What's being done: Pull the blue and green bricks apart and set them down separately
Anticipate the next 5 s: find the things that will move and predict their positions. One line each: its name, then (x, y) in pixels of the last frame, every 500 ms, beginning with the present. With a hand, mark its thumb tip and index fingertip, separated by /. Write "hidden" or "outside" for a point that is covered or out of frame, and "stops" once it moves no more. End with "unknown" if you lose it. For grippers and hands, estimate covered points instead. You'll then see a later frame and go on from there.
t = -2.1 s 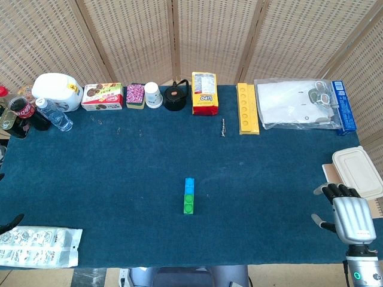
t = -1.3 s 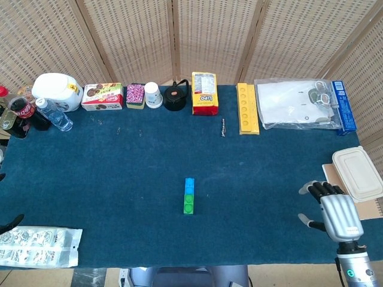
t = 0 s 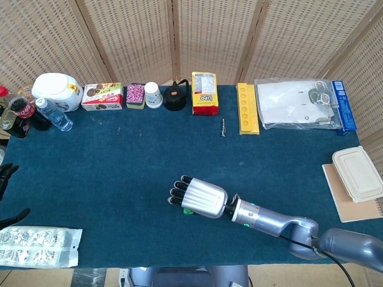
long blue toy brick: hidden (189, 196) (189, 196) (189, 196) (189, 196) (189, 197) (191, 195) (192, 191) (197, 179) (203, 175) (199, 176)
short green toy brick: (189, 204) hidden hidden hidden hidden (187, 207) (191, 202) (199, 193) (211, 178) (216, 171) (214, 173)
left robot hand: (30, 209)/(19, 167) (26, 211)/(14, 168) (24, 211)/(11, 168) (24, 211)/(11, 168) (22, 212)/(9, 169) (19, 213)/(4, 170) (35, 213)/(26, 171) (67, 212)/(70, 170) (114, 203)/(117, 161) (149, 197)/(150, 157) (171, 199)/(176, 162)
right robot hand: (193, 207)/(169, 200) (194, 207)/(166, 206) (195, 207)/(168, 207) (195, 207)/(170, 207) (195, 207)/(174, 207) (193, 208)/(178, 207) (193, 206)/(184, 199) (194, 202)/(193, 187) (203, 187)/(209, 170) (208, 179)/(214, 162) (205, 181)/(211, 163)

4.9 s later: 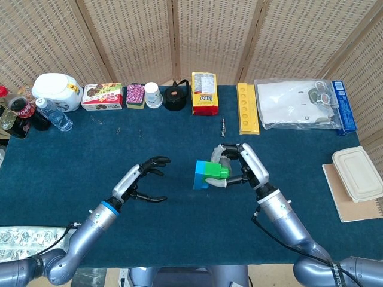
long blue toy brick: (201, 175) (194, 178) (190, 181) (188, 183) (188, 183) (190, 181) (190, 180) (188, 181) (185, 178) (174, 170) (150, 172)
short green toy brick: (215, 172) (208, 175) (204, 179) (203, 181) (203, 182) (206, 181) (209, 180) (207, 182) (209, 181) (210, 181) (220, 185)
left robot hand: (167, 198)/(171, 161) (183, 203)/(190, 165) (195, 197)/(200, 168) (201, 196)/(202, 173) (201, 196)/(201, 175) (198, 192)/(200, 172) (195, 189)/(199, 172) (194, 190)/(198, 173) (191, 187)/(196, 171) (186, 180)/(190, 170) (155, 180)/(159, 165)
right robot hand: (206, 180)/(213, 162) (199, 184)/(206, 166) (195, 188)/(202, 170) (195, 190)/(202, 173) (196, 191)/(202, 174) (198, 189)/(205, 172) (200, 189)/(208, 172) (198, 191)/(205, 173) (200, 190)/(207, 172) (203, 190)/(209, 172) (215, 194)/(220, 179)

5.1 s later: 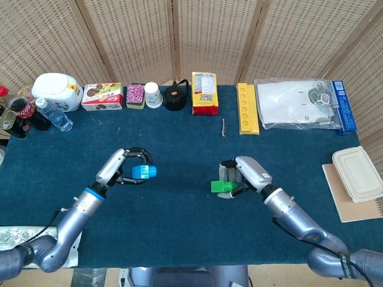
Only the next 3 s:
long blue toy brick: (144, 172) (104, 182) (89, 189) (105, 188) (130, 186) (136, 184) (136, 184)
short green toy brick: (223, 187) (242, 189) (248, 188) stops
left robot hand: (146, 180)/(150, 164) (98, 189)/(101, 173) (84, 194)/(86, 179) (96, 193)/(99, 179) (119, 190)/(124, 176) (130, 186)/(139, 146) (81, 186)/(76, 143)
right robot hand: (218, 195)/(223, 181) (243, 196)/(238, 182) (250, 199)/(236, 176) (254, 192)/(241, 166) (259, 185)/(248, 157) (264, 182)/(255, 152) (283, 178)/(281, 149)

